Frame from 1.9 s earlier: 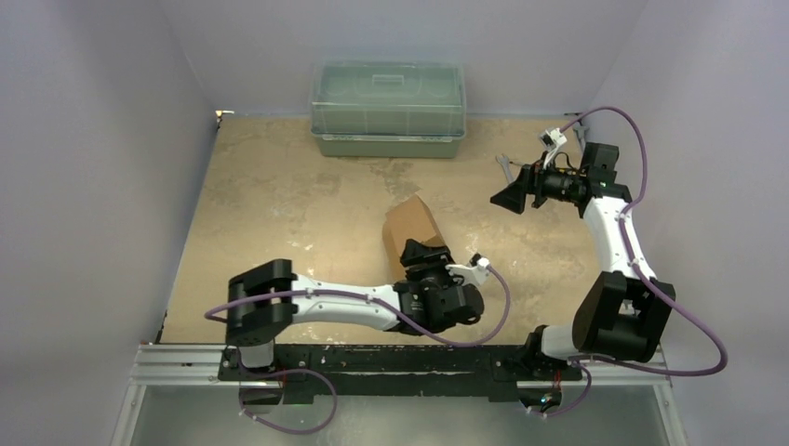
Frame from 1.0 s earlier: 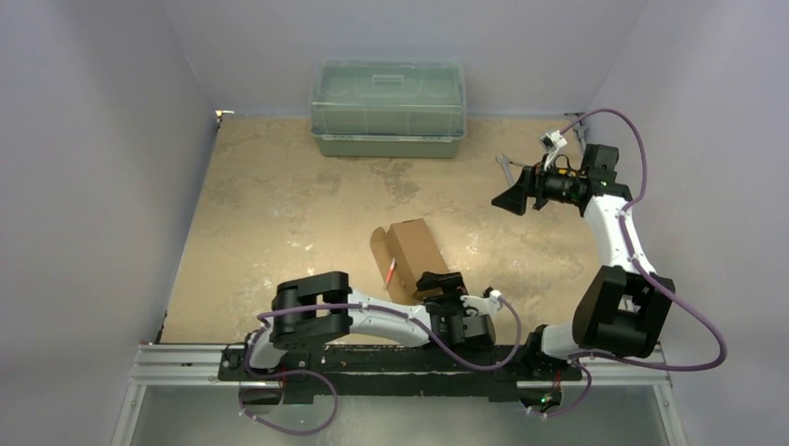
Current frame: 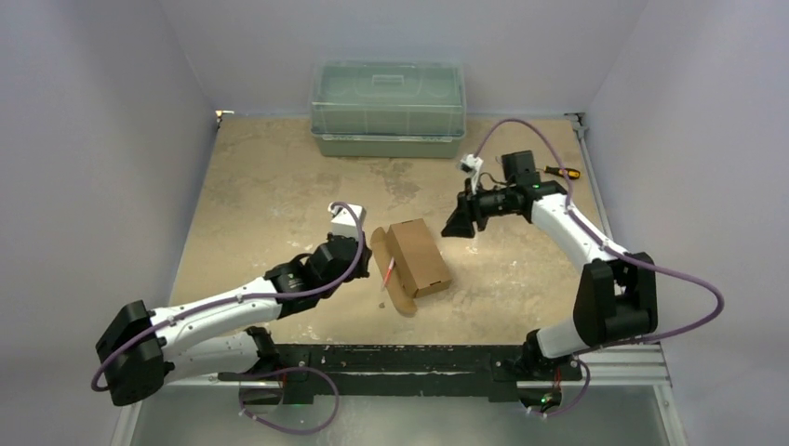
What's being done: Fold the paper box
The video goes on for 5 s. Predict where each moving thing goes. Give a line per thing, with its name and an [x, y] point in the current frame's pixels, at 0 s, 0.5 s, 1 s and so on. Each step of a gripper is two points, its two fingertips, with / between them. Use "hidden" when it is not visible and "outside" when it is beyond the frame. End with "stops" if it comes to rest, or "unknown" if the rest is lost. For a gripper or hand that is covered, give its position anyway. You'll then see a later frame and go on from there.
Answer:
robot's left gripper: [368, 250]/[371, 251] [378, 264]/[379, 264] [390, 267]/[391, 267] [393, 268]/[394, 268] [389, 276]/[390, 276] [398, 278]/[399, 278] [404, 283]/[405, 282] [398, 281]/[399, 281] [409, 288]/[410, 288] [411, 288]/[412, 287] [387, 264]/[388, 264]
robot's right gripper: [441, 233]/[446, 223] [427, 256]/[429, 250] stops

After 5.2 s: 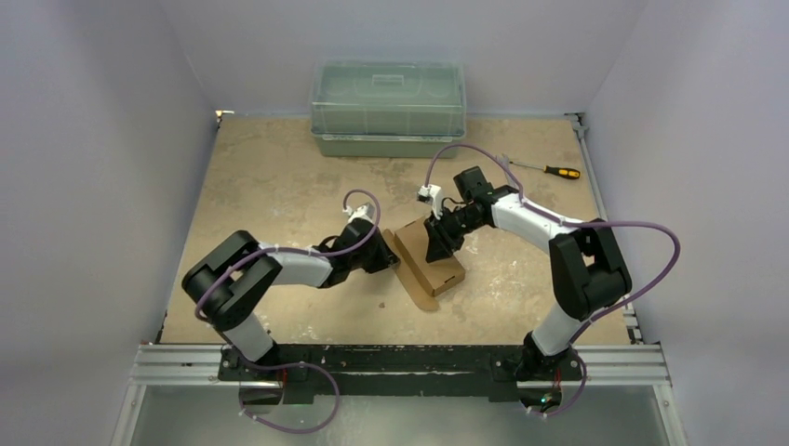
robot's left gripper: [398, 260]/[399, 260] [412, 259]/[413, 259] [396, 256]/[397, 256] [356, 232]/[369, 231] [376, 234]/[386, 237] [382, 240]/[383, 241] [384, 247]/[384, 248] stops

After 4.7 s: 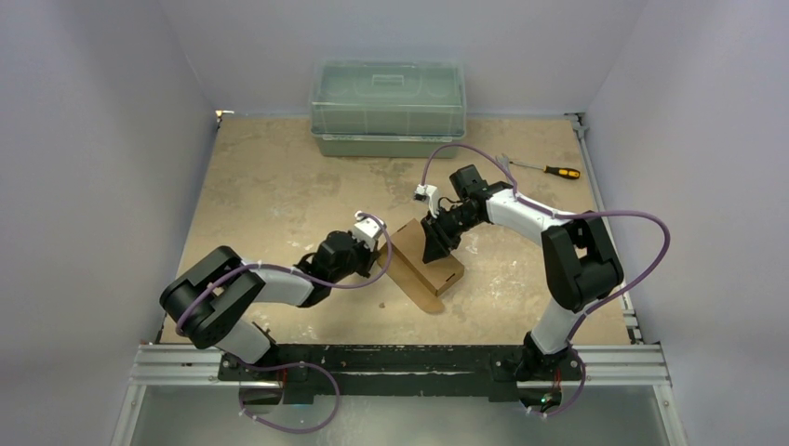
robot's left gripper: [380, 251]/[381, 252] [381, 250]/[382, 251] [383, 244]/[384, 245] [357, 240]/[367, 244] [370, 246]/[380, 251] [376, 245]/[380, 247] [379, 246]/[380, 246] stops

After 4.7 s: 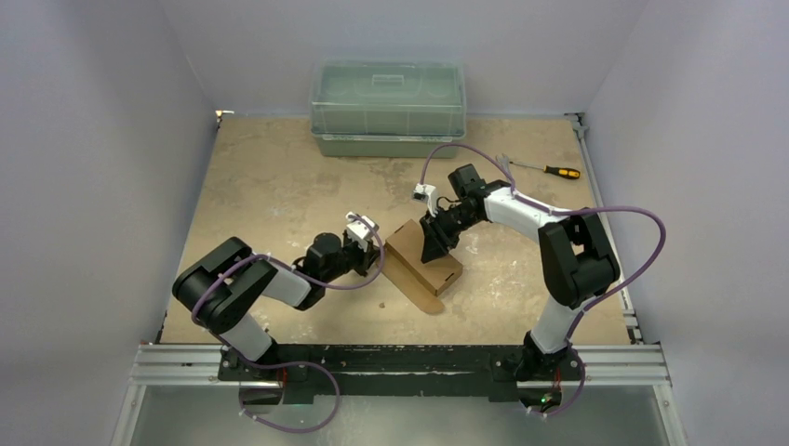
robot's left gripper: [382, 249]/[383, 250] [383, 246]/[384, 247] [382, 246]/[383, 247] [381, 246]/[382, 247] [379, 250]/[380, 251] [377, 254]/[378, 255] [378, 252]/[379, 253] [381, 246]/[382, 247] [389, 229]/[390, 230] [353, 230]/[354, 230] [372, 258]/[372, 258]

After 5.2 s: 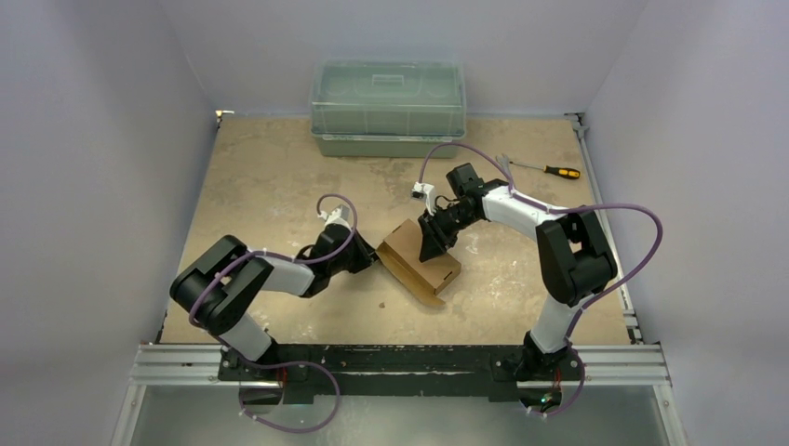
brown cardboard box: [419, 260] [419, 259] [422, 257] [422, 257] [423, 257] [424, 257] [424, 257] [424, 257] [428, 255] [435, 248] [431, 248]
robot's left gripper: [381, 255]/[382, 254] [380, 254]/[380, 254] [372, 274]/[373, 274] [386, 276]/[387, 276] [415, 256]/[416, 256] [413, 257]/[414, 257] [412, 257]/[413, 257] [410, 262]/[411, 262] [415, 262]/[416, 262] [416, 248]/[417, 248] [387, 243]/[404, 250]
robot's right gripper: [421, 260]/[424, 255] [421, 259]/[424, 254] [422, 259]/[427, 249] [440, 248]/[444, 235] [462, 226]/[466, 222] [464, 231]/[466, 229] [459, 239]/[461, 237] [460, 239]/[462, 237] [459, 245]/[460, 243] [457, 246]/[459, 244] [464, 230]/[470, 222]

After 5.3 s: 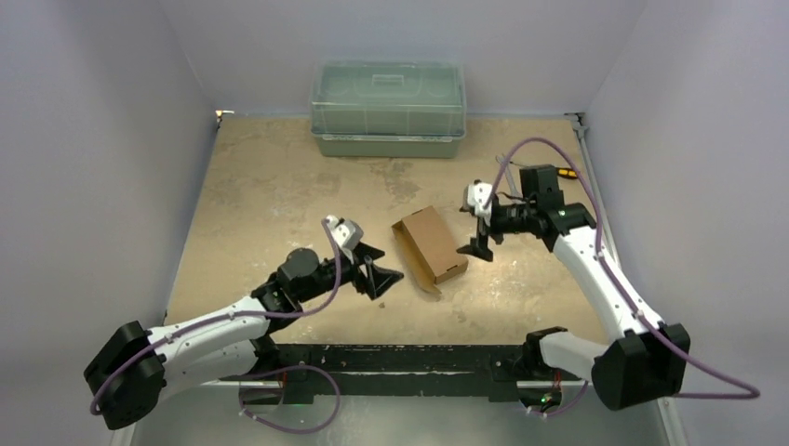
robot's left gripper: [386, 253]/[403, 274] [406, 293]/[414, 321] [427, 287]/[432, 303] [438, 287]/[441, 297] [438, 292]/[439, 301] [435, 290]/[437, 298] [435, 287]/[436, 295] [434, 288]/[435, 292] [434, 288]/[434, 289] stops
robot's right gripper: [456, 250]/[460, 212] [459, 275]/[455, 239] [457, 265]/[454, 232] [456, 267]/[454, 235] [455, 268]/[453, 237] [455, 270]/[452, 238] [454, 271]/[452, 239] [455, 272]/[452, 240] [454, 272]/[452, 241] [444, 254]/[449, 231] [445, 238]/[458, 225]

